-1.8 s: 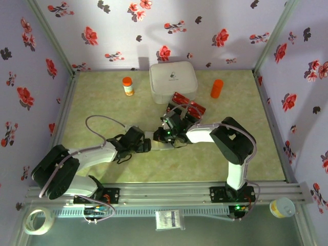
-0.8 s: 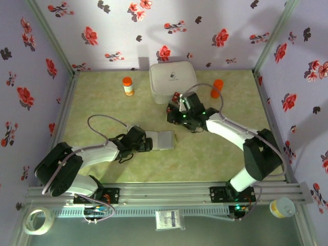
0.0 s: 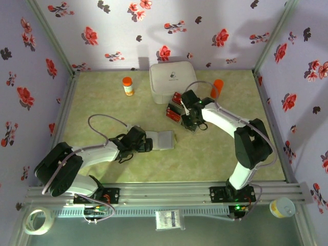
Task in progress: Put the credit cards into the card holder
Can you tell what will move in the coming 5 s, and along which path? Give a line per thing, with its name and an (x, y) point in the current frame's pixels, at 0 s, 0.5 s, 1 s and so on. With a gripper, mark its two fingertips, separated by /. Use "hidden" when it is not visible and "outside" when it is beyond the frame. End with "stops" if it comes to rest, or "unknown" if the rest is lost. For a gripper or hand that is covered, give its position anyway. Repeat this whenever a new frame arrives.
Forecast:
black credit card: (190, 120) (190, 120) (189, 121) (187, 121) (177, 126) (165, 135) (163, 136) (163, 136) (162, 137) (161, 139) (161, 140)
robot's right gripper: (188, 124)/(194, 122) (188, 123)/(193, 121) (188, 123)/(190, 123) (186, 124)/(186, 124) (177, 119)/(177, 119) (168, 134)/(168, 134) (167, 135)/(167, 135) (167, 136)/(167, 136) (167, 137)/(167, 137) (165, 138)/(165, 139) (165, 140)/(166, 140)

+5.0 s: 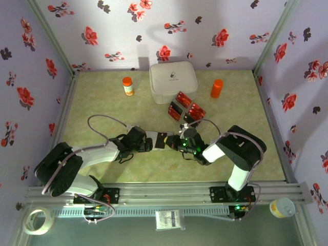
black credit card: (161, 140) (160, 141) (160, 141) (159, 141) (159, 140) (159, 140) (156, 140) (154, 140) stops
robot's left gripper: (131, 144)/(148, 143) (131, 144)/(148, 143) (131, 144)/(148, 143) (131, 144)/(148, 143) (131, 144)/(148, 143) (131, 144)/(148, 143) (131, 144)/(148, 143) (129, 143)/(147, 141) (129, 143)/(146, 141) (129, 143)/(146, 141) (123, 144)/(141, 140)
robot's right gripper: (166, 140)/(166, 140) (165, 140)/(165, 140) (165, 140)/(165, 140) (165, 140)/(165, 140) (162, 139)/(164, 140) (163, 135)/(165, 135) (158, 141)/(159, 141) (156, 141)/(156, 141) (159, 135)/(160, 135) (157, 137)/(158, 137) (155, 137)/(155, 137)

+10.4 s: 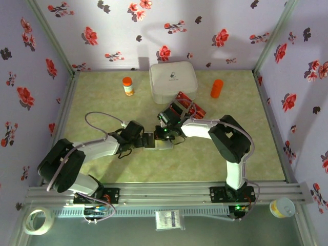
robot's left gripper: (128, 142)/(145, 139) (133, 142)/(149, 139) (132, 142)/(149, 138) (133, 142)/(149, 138) (134, 142)/(150, 138) (140, 137)/(156, 134) (143, 141)/(159, 139) (144, 142)/(159, 141) stops
robot's right gripper: (156, 137)/(156, 137) (155, 137)/(156, 137) (160, 130)/(161, 130) (167, 133)/(168, 133) (166, 135)/(166, 135) (163, 135)/(163, 135) (163, 135)/(163, 135) (162, 135)/(163, 135) (162, 135)/(162, 135) (161, 135)/(162, 135) (159, 133)/(164, 134)

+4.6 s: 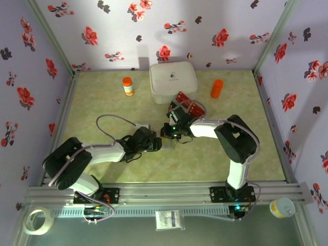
robot's left gripper: (145, 142)/(159, 142) (146, 142)/(158, 142) (146, 141)/(159, 141) (146, 141)/(160, 141) (143, 136)/(159, 136) (129, 139)/(145, 136) (126, 145)/(142, 142) (129, 144)/(146, 142) stops
robot's right gripper: (161, 135)/(162, 135) (160, 132)/(165, 133) (160, 134)/(167, 136) (159, 134)/(166, 136) (156, 131)/(163, 134) (145, 132)/(152, 135) (145, 132)/(152, 135) (145, 131)/(151, 135) (146, 130)/(152, 134) (161, 109)/(169, 110) (172, 115)/(177, 113)

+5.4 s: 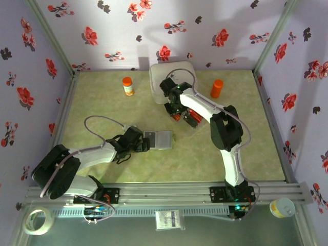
red credit card: (174, 114) (174, 114) (174, 114) (174, 114) (173, 114) (170, 111) (164, 121) (161, 129) (161, 131) (161, 133) (161, 135)
robot's right gripper: (173, 113)/(178, 111) (174, 112)/(179, 110) (174, 116)/(178, 114) (174, 115)/(177, 113) (174, 114)/(175, 114) (172, 110)/(173, 110) (163, 122)/(163, 122) (165, 134)/(165, 134) (164, 133)/(164, 133) (165, 136)/(165, 136) (164, 136)/(164, 136)

